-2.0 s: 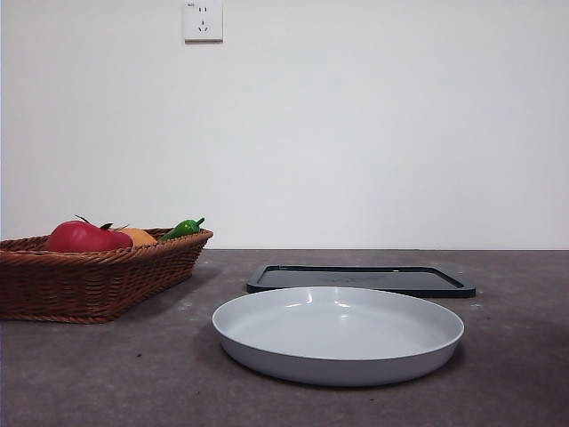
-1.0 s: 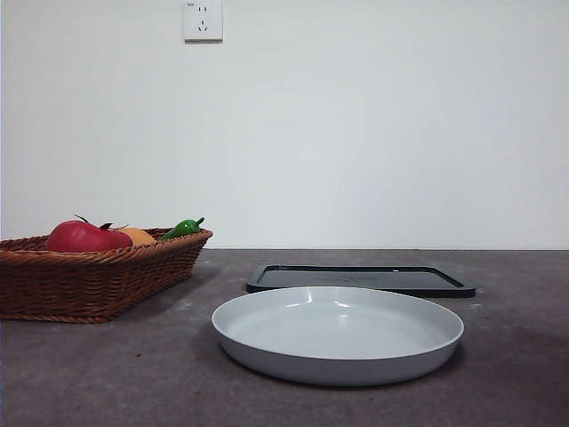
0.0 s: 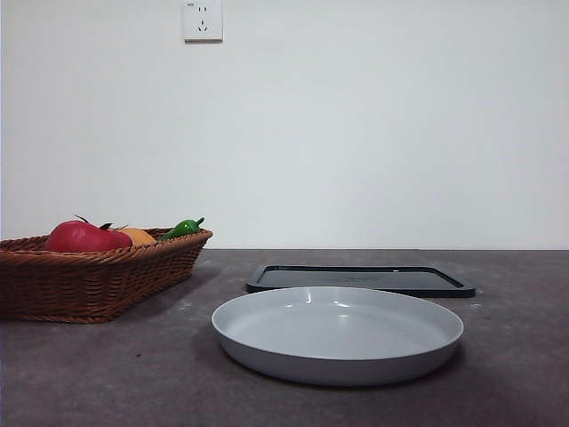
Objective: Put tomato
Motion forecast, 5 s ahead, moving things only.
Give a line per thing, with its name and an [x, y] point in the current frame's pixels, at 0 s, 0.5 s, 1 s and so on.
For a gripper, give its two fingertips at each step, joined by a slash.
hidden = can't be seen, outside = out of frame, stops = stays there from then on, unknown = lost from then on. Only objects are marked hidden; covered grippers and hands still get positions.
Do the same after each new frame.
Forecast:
red tomato: [89, 255] [89, 255] [89, 255] [89, 255] [89, 255] [89, 255] [89, 255] [89, 255] [89, 255] [89, 255] [132, 196]
left gripper: outside outside outside outside outside [50, 36]/[0, 62] [92, 121]/[35, 142] [112, 179]/[55, 191] [124, 223]/[68, 226] [127, 242]/[72, 244] [168, 181]/[114, 189]

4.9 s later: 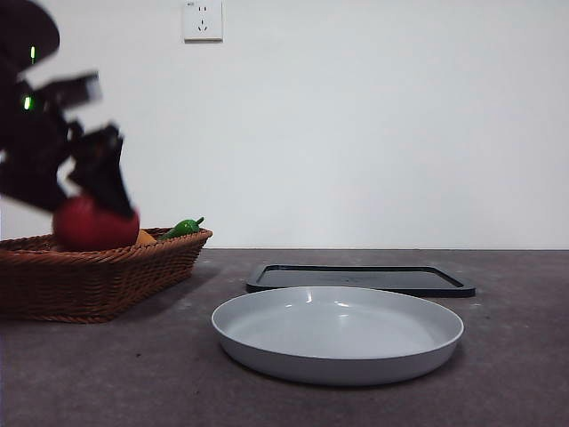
red tomato: [96, 229] [223, 118] [327, 243] [329, 272] [331, 294] stops
left gripper: [133, 216]/[78, 219] [256, 97]/[201, 118] [367, 224]/[310, 238] [373, 252]/[314, 260] [376, 254]/[316, 262] [311, 136]/[256, 164] [178, 28]/[132, 74] [88, 0]/[49, 48] [81, 0]/[42, 44] stops
right gripper: outside outside outside outside outside outside outside outside [389, 73]/[439, 125] [332, 167]/[395, 200] [288, 249]/[362, 259]

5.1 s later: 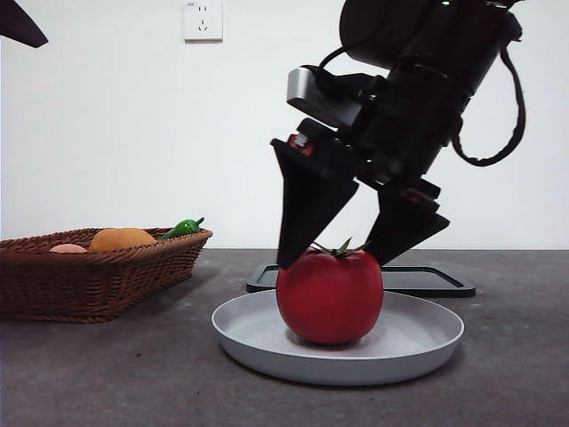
red tomato: [329, 296] [331, 261] [331, 160] [348, 201] [353, 248] stops
left gripper: [84, 0]/[46, 43] [84, 0]/[46, 43] [84, 0]/[46, 43] [84, 0]/[46, 43] [84, 0]/[46, 43] [84, 0]/[46, 43] [84, 0]/[46, 43] [84, 0]/[46, 43] [84, 0]/[47, 41] [84, 0]/[48, 39] [72, 0]/[52, 19]
right gripper: [281, 266]/[357, 270] [285, 266]/[363, 263] [296, 162]/[363, 164] [321, 204]/[374, 202] [328, 253]/[376, 248] [330, 238]/[382, 237] [363, 96]/[425, 111] [442, 11]/[493, 31] [494, 3]/[541, 61] [495, 8]/[541, 72] [503, 27]/[528, 62]

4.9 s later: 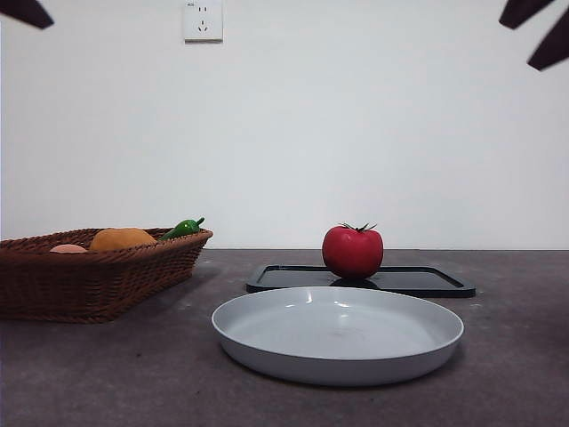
left gripper: [76, 0]/[52, 24] [62, 0]/[53, 7] [60, 0]/[53, 3] [59, 0]/[53, 1] outside outside outside outside outside outside outside
right gripper: [503, 24]/[532, 67] [504, 33]/[517, 49] [504, 36]/[514, 45] [504, 36]/[514, 45] [504, 36]/[514, 45] [504, 36]/[514, 45] [504, 36]/[514, 45] [504, 36]/[514, 45] [504, 36]/[514, 45] [504, 36]/[514, 45] [509, 28]/[518, 36]

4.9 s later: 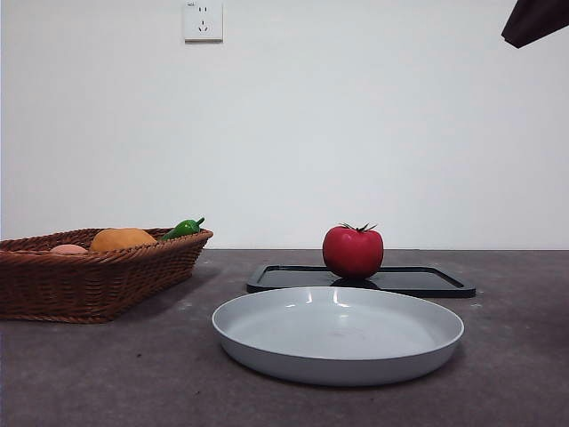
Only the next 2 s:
right gripper: [504, 36]/[514, 45] [525, 0]/[535, 0] outside outside outside

